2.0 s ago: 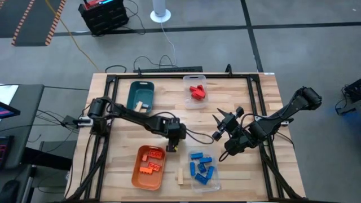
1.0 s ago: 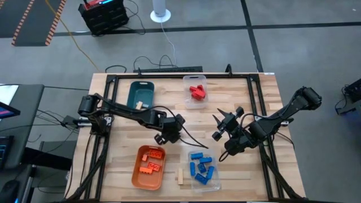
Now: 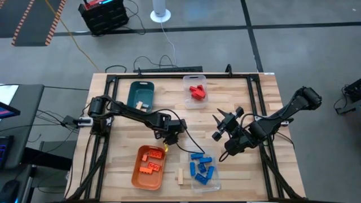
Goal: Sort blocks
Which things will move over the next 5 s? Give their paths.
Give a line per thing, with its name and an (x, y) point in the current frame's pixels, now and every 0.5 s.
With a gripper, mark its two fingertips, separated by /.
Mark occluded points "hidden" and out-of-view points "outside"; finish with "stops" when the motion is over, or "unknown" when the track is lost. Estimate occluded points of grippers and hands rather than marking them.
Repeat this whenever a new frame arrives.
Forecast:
robot's left gripper: (180, 130)/(172, 133) (178, 131)/(172, 133) (175, 132)/(172, 133) (175, 132)/(174, 133) (177, 128)/(172, 131) (176, 129)/(170, 132) (172, 129)/(169, 131) (165, 116)/(162, 118) (142, 96)/(142, 100) (137, 98)/(138, 103) (159, 112)/(156, 118)

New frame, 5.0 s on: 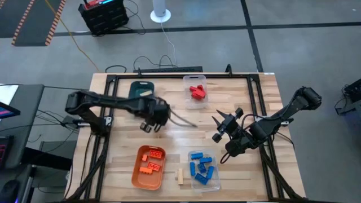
robot's left gripper: (159, 112)/(156, 118) (170, 141)/(165, 146) (174, 156)/(169, 160) (177, 170)/(170, 173) (181, 176)/(175, 178) (185, 176)/(178, 179) (183, 176)/(177, 178) (179, 175)/(176, 176) (175, 151)/(172, 153) (165, 120)/(163, 123) (158, 97)/(158, 101)
robot's right gripper: (212, 116)/(216, 112) (212, 116)/(216, 112) (212, 115)/(216, 111) (212, 116)/(216, 112) (214, 115)/(218, 111) (222, 114)/(226, 110) (222, 114)/(226, 110) (222, 114)/(226, 110) (221, 114)/(226, 110) (221, 115)/(226, 111) (221, 118)/(225, 115)

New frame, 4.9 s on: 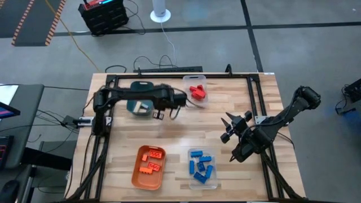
robot's left gripper: (161, 102)/(160, 105) (146, 85)/(147, 88) (138, 87)/(140, 93) (142, 85)/(145, 93) (146, 80)/(149, 88) (161, 93)/(163, 102) (167, 120)/(166, 130) (165, 134)/(162, 144) (158, 149)/(154, 159) (150, 147)/(146, 156) (146, 144)/(142, 153)
robot's right gripper: (221, 118)/(225, 114) (219, 120)/(223, 116) (219, 119)/(223, 115) (219, 119)/(223, 115) (219, 119)/(223, 115) (219, 120)/(223, 116) (217, 116)/(222, 112) (221, 115)/(224, 112) (223, 117)/(226, 114) (223, 122)/(225, 119) (217, 124)/(220, 121)

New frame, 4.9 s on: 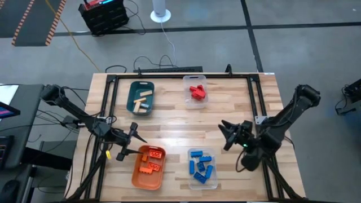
robot's left gripper: (147, 144)/(143, 153) (146, 142)/(142, 151) (145, 139)/(143, 148) (140, 138)/(137, 147) (136, 138)/(133, 147) (133, 144)/(128, 152) (132, 144)/(127, 153) (132, 144)/(127, 153) (136, 137)/(133, 146) (139, 127)/(137, 136) (139, 112)/(141, 121)
robot's right gripper: (219, 125)/(222, 122) (203, 126)/(206, 123) (198, 121)/(200, 116) (203, 123)/(204, 119) (217, 127)/(216, 122) (222, 134)/(220, 129) (220, 138)/(219, 133) (221, 139)/(221, 135) (222, 140)/(221, 135) (219, 129)/(219, 125) (222, 105)/(223, 102)

